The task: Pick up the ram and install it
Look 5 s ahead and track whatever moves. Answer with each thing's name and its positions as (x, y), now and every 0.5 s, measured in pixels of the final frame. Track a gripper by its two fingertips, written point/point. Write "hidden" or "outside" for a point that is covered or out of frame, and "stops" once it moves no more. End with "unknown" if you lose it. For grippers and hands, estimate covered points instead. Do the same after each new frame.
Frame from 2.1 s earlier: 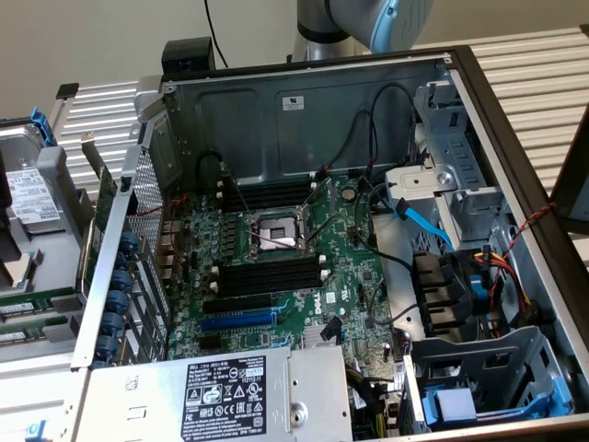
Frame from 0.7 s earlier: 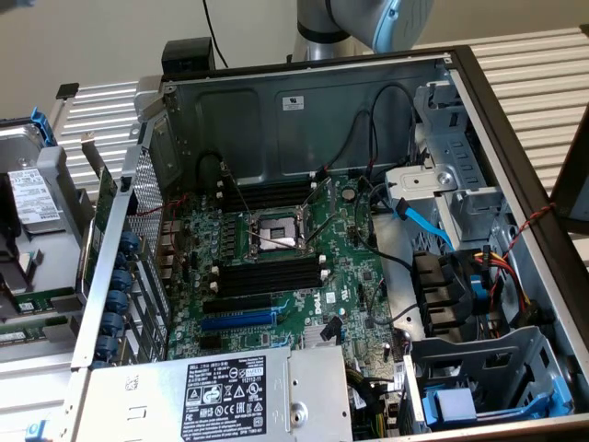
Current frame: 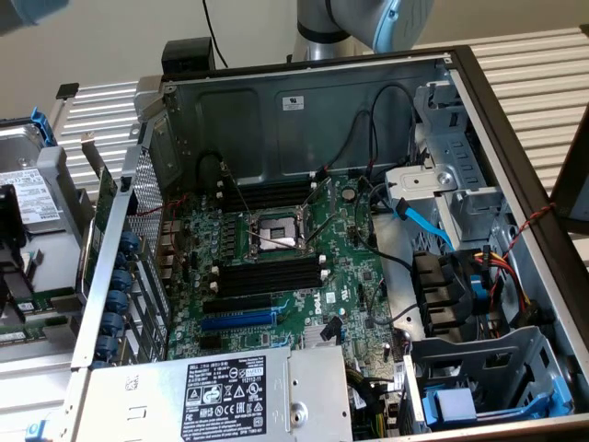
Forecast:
black robot gripper: (18, 327)/(29, 298) (21, 333)/(31, 304) (23, 337)/(33, 308) (24, 339)/(34, 311) (24, 340)/(34, 312) (24, 341)/(34, 313) (24, 342)/(34, 314) (24, 341)/(34, 316) (26, 336)/(32, 321) (27, 332)/(30, 325) (23, 325)/(25, 321)

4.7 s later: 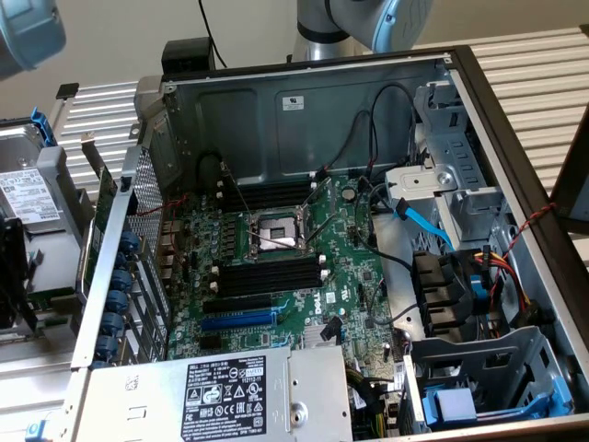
green RAM stick: (6, 332) (2, 323) (0, 312) (0, 296) (0, 280) (0, 263) (0, 241) (0, 224) (0, 206) (0, 186) (0, 165)
black robot gripper: (28, 331)/(29, 327) (20, 321)/(22, 317) (14, 313)/(16, 309) outside outside outside outside outside outside outside outside

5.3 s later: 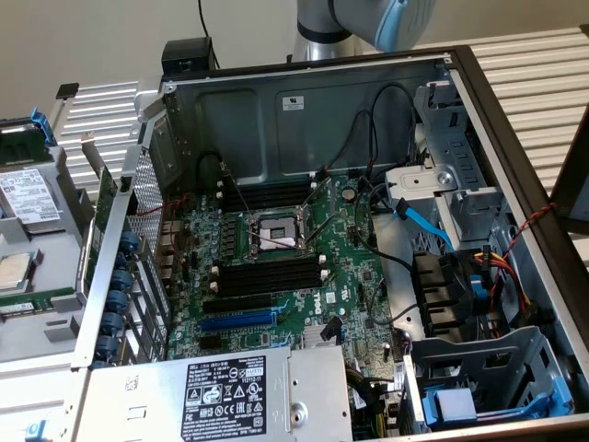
green RAM stick: (0, 153) (9, 143) (19, 134) (28, 124) (45, 117) (66, 112) (89, 107) (114, 104) (139, 101) (164, 98) (189, 95)
black robot gripper: outside outside outside (43, 118)/(46, 114) (57, 115)/(60, 111) (80, 110)/(82, 106) (104, 104)/(105, 101) (129, 100)/(131, 96) (154, 97)/(156, 93) (180, 94)/(182, 90) (206, 91)/(207, 87)

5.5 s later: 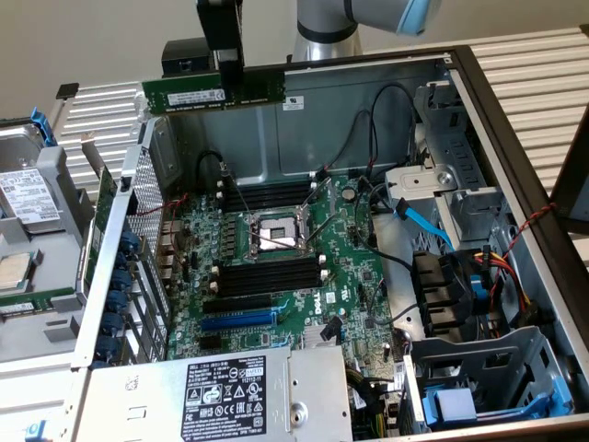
green RAM stick: (214, 92) (228, 93) (236, 96) (240, 99) (244, 97) (248, 94) (250, 94) (251, 95) (252, 96) (254, 104) (255, 112)
black robot gripper: (232, 87)/(233, 84) (245, 90)/(246, 86) (253, 93)/(254, 89) (259, 96)/(260, 92) (262, 93)/(263, 90) (265, 91)/(266, 87) (266, 91)/(267, 88) (267, 92)/(268, 88) (268, 94)/(269, 90) (269, 102)/(270, 98) (270, 110)/(271, 106)

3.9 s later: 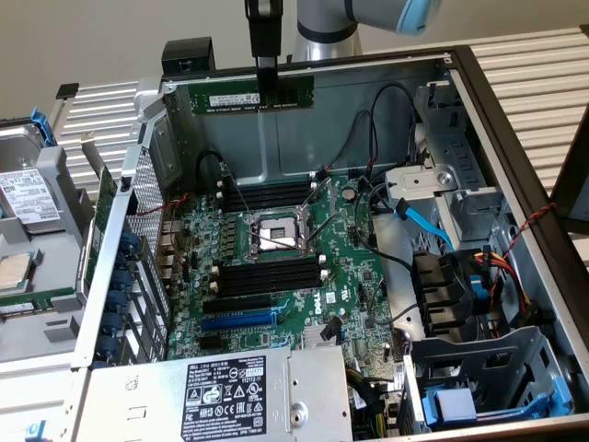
green RAM stick: (252, 95) (253, 103) (254, 110) (254, 117) (253, 123) (255, 131) (256, 139) (258, 148) (260, 156) (260, 162) (261, 169)
black robot gripper: (268, 92)/(269, 88) (269, 100)/(270, 96) (270, 108)/(271, 104) (270, 115)/(271, 111) (269, 121)/(270, 118) (270, 129)/(271, 125) (272, 137)/(272, 134) (274, 145)/(274, 142) (275, 153)/(275, 149) (275, 160)/(275, 156) (276, 167)/(276, 163)

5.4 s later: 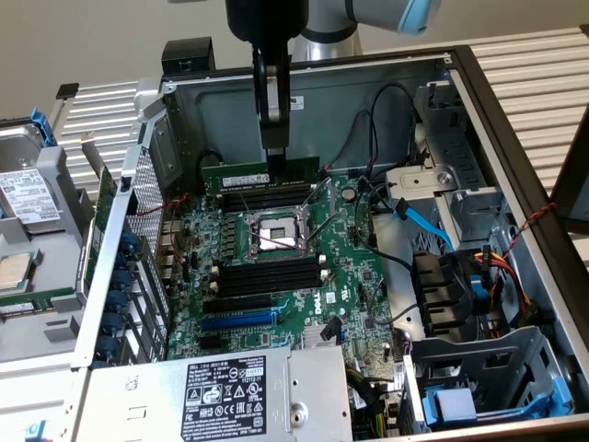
green RAM stick: (261, 176) (262, 177) (262, 178) (262, 180) (263, 184) (263, 188) (263, 194) (264, 202) (265, 210) (266, 217) (267, 225)
black robot gripper: (276, 173)/(276, 169) (276, 174)/(276, 171) (277, 176)/(277, 172) (277, 177)/(277, 174) (277, 181)/(277, 177) (278, 186)/(278, 182) (278, 192)/(278, 189) (279, 200)/(279, 197) (280, 208)/(280, 204) (280, 215)/(280, 212) (281, 223)/(281, 219)

